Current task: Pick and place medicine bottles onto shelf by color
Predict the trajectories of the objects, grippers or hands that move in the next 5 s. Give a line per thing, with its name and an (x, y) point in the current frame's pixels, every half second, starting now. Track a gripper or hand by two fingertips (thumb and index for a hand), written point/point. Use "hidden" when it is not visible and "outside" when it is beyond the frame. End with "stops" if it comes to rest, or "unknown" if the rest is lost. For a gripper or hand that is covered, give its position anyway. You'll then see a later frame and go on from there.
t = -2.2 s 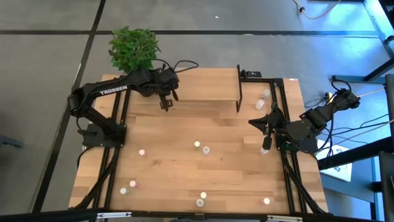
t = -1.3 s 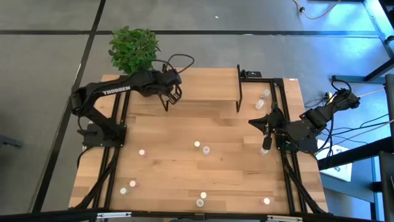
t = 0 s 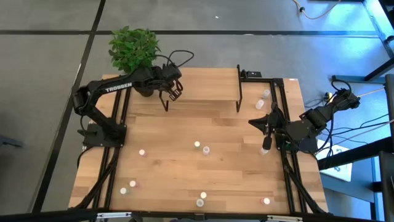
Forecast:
robot's left gripper: (171, 84)/(171, 84) (172, 83)/(172, 83) (173, 79)/(173, 79) (172, 77)/(172, 77) (183, 97)/(183, 97) (182, 136)/(182, 136) (173, 152)/(173, 152) (167, 149)/(167, 149) stops
robot's right gripper: (249, 122)/(249, 121) (248, 122)/(249, 121) (248, 123)/(248, 122) (248, 122)/(249, 121) (248, 122)/(249, 121) (248, 122)/(248, 121) (247, 126)/(247, 125) (247, 142)/(247, 142) (252, 146)/(252, 146) (253, 158)/(252, 154) (247, 158)/(245, 149)

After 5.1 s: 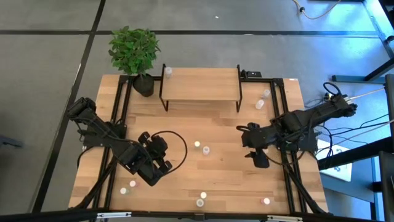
robot's left gripper: (167, 147)/(167, 147) (167, 148)/(167, 148) (167, 148)/(167, 148) (168, 145)/(168, 145) (170, 149)/(170, 149) (177, 157)/(177, 157) (171, 148)/(171, 148) stops
robot's right gripper: (245, 157)/(243, 147) (232, 154)/(230, 144) (217, 152)/(214, 142) (213, 153)/(210, 143) stops

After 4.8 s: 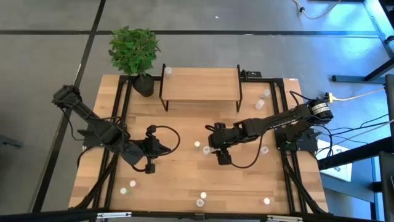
white medicine bottle: (206, 150) (206, 150) (206, 150) (206, 150) (206, 150) (206, 150) (206, 150) (206, 133) (206, 109) (200, 86) (194, 74)
robot's left gripper: (171, 151)/(171, 151) (171, 151)/(171, 151) (171, 151)/(171, 151) (171, 151)/(171, 151) (171, 151)/(171, 151) (171, 151)/(171, 151) (171, 151)/(171, 151) (171, 150)/(171, 150) (172, 142)/(172, 142) (172, 138)/(172, 138) (172, 131)/(172, 131)
robot's right gripper: (211, 153)/(211, 143) (210, 156)/(208, 141) (208, 158)/(207, 143) (206, 158)/(204, 144) (205, 156)/(205, 145) (205, 154)/(205, 148) (205, 154)/(205, 148) (207, 143)/(208, 136) (205, 112)/(207, 105) (201, 87)/(203, 80) (190, 76)/(192, 70)

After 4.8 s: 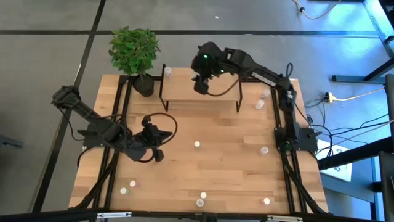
human hand: outside (204, 210)/(209, 205) (204, 205)/(209, 200) (206, 202)/(211, 196) (208, 201)/(213, 196) (209, 202)/(214, 196) (210, 200)/(216, 195) (211, 199)/(217, 193) stops
robot's left gripper: (173, 133)/(173, 133) (169, 122)/(169, 122) (169, 122)/(169, 122) (169, 114)/(169, 114) (168, 111)/(168, 111) (166, 106)/(166, 106) stops

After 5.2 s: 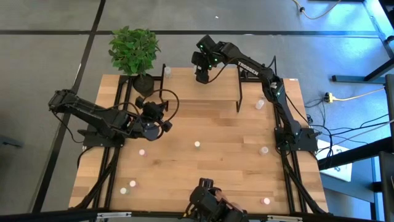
robot's left gripper: (167, 103)/(167, 103) (167, 103)/(167, 103) (167, 103)/(167, 103) (167, 103)/(167, 103) (167, 103)/(167, 103) (167, 103)/(167, 103) (167, 103)/(167, 103) (171, 114)/(171, 114) (171, 122)/(171, 122) (167, 126)/(167, 126) (166, 135)/(166, 135)
robot's right gripper: (196, 74)/(197, 67) (195, 73)/(197, 67) (196, 73)/(197, 67) (195, 74)/(197, 66) (195, 74)/(197, 65) (193, 71)/(195, 62) (197, 68)/(198, 58) (217, 110)/(211, 100) (221, 129)/(213, 122) (213, 142)/(207, 133) (202, 143)/(198, 133)

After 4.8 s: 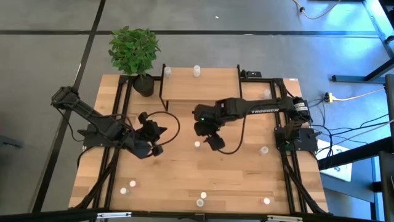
green bottle with white cap: (197, 146) (197, 146) (197, 146) (197, 146) (197, 146) (197, 146) (197, 146) (197, 146) (197, 146) (197, 145) (199, 134)
robot's left gripper: (167, 130)/(167, 130) (164, 141)/(164, 141) stops
robot's right gripper: (203, 142)/(199, 133) (203, 146)/(199, 137) (200, 144)/(196, 135) (200, 147)/(196, 138) (199, 149)/(195, 140) (199, 151)/(195, 142) (198, 149)/(194, 141) (198, 149)/(195, 142) (197, 147)/(195, 143) (196, 147)/(195, 142) (199, 135)/(197, 130)

